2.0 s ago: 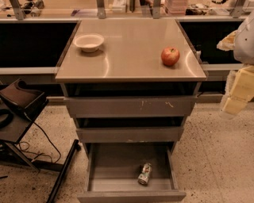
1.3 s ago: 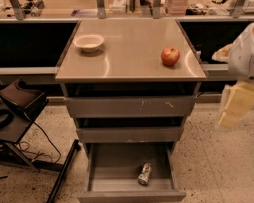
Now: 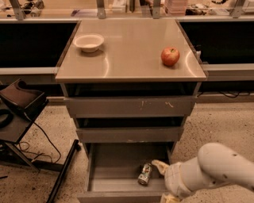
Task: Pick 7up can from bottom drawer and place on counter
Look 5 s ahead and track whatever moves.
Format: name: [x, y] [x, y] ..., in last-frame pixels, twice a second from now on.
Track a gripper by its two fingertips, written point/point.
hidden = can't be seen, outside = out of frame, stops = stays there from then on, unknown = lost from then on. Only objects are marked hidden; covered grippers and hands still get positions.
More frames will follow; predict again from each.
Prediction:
robot gripper: [152, 162]/[160, 201] [149, 164]/[157, 201] [159, 156]/[157, 201] [170, 147]/[158, 196] [177, 143]/[161, 187] [179, 141]/[159, 180] [171, 145]/[149, 175] [170, 150]/[146, 178] [165, 152]/[142, 177] [160, 148]/[138, 171] [158, 147]/[138, 170]

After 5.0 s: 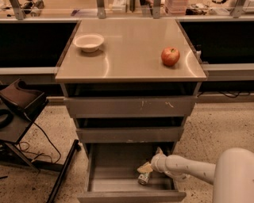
7up can: [145, 174] [145, 174] [145, 174] [144, 175] [142, 178] [140, 179] [138, 176] [138, 177] [138, 180] [138, 183] [138, 187]
grey drawer: [131, 170] [131, 170] [131, 170] [131, 171] [131, 172] [131, 172] [131, 172] [131, 172] [131, 172] [131, 174] [131, 178]
robot gripper: [158, 147]/[138, 170] [153, 148]/[136, 172] [150, 150]/[135, 174] [148, 155]/[134, 179] [146, 158]/[132, 183] [145, 161]/[131, 184] [144, 161]/[131, 182] [140, 164]/[130, 180] [137, 167]/[131, 178] [137, 171]/[134, 177] [135, 174]/[133, 178]

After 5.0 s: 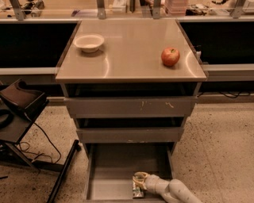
7up can: [138, 187] [138, 187] [146, 188] [157, 185] [162, 176] stops
robot gripper: [135, 174]/[133, 178] [135, 174]/[133, 178] [144, 174]/[142, 177] [159, 173]/[158, 176] [179, 170]/[177, 172] [179, 170]/[177, 172] [179, 170]/[177, 172] [187, 165]/[171, 176] [193, 160]/[169, 178] [196, 157]/[166, 179] [193, 156]/[165, 178]

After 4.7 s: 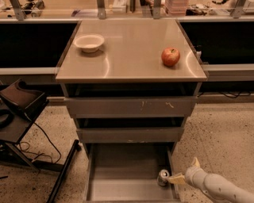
robot gripper: [195, 157]/[166, 180] [191, 155]/[164, 178] [187, 151]/[161, 173] [180, 149]/[156, 170] [171, 150]/[151, 172] [171, 152]/[151, 174] [171, 155]/[152, 177] [171, 157]/[152, 178] [170, 160]/[151, 181] [170, 162]/[151, 182] [170, 163]/[152, 180]

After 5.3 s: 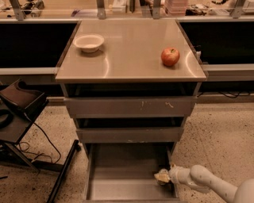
7up can: [163, 177] [162, 179] [165, 180] [177, 172] [192, 161] [200, 151] [200, 152] [194, 135] [184, 101] [185, 94] [186, 79]
robot gripper: [169, 164]/[155, 176] [162, 169]/[156, 177] [164, 170]/[158, 177] [178, 163]/[172, 171] [196, 152]/[188, 160] [206, 142]/[198, 151] [204, 142]/[198, 152] [196, 123]/[191, 136] [184, 87]/[181, 104] [184, 80]/[182, 98] [183, 63]/[183, 81]

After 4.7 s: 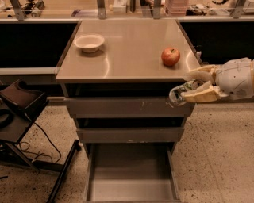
7up can: [186, 92] [186, 73] [185, 53] [176, 39] [170, 32] [152, 31] [142, 34] [137, 42] [135, 48] [134, 49] [133, 51]
robot gripper: [185, 78]/[182, 96] [183, 56]/[183, 74] [181, 33]/[184, 52] [168, 19]/[171, 36] [162, 13]/[164, 29] [144, 13]/[145, 29] [135, 17]/[135, 33] [130, 27]/[131, 42] [128, 34]/[129, 48] [127, 35]/[126, 48] [128, 27]/[128, 52]

